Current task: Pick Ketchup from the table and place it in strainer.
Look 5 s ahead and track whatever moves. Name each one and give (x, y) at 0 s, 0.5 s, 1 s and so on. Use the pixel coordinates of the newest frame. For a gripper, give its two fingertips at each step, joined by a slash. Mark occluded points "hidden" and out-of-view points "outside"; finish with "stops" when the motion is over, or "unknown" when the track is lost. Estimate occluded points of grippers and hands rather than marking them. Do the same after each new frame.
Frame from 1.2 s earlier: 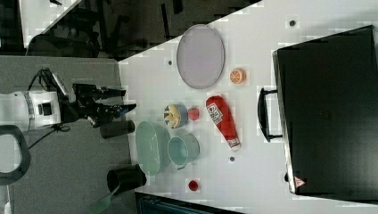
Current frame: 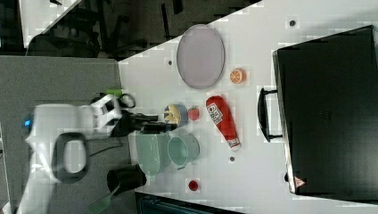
red ketchup bottle: (223, 121) (223, 121) (223, 121) (222, 123) (199, 125) (164, 126) (135, 130) (124, 143) (127, 151) (138, 150) (149, 148)
black robot gripper: (158, 118)/(176, 127) (180, 113)/(197, 118) (202, 109)/(217, 110) (213, 115)/(226, 116) (195, 117)/(208, 118) (162, 118)/(175, 119) (133, 123)/(145, 124) (124, 137)/(133, 138) (123, 144)/(131, 146) (125, 141)/(135, 144) (127, 138)/(138, 142)

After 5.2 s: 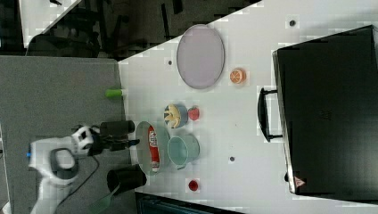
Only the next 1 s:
black robot gripper: (128, 137)/(139, 141) (119, 124)/(130, 138) (110, 111)/(120, 134)

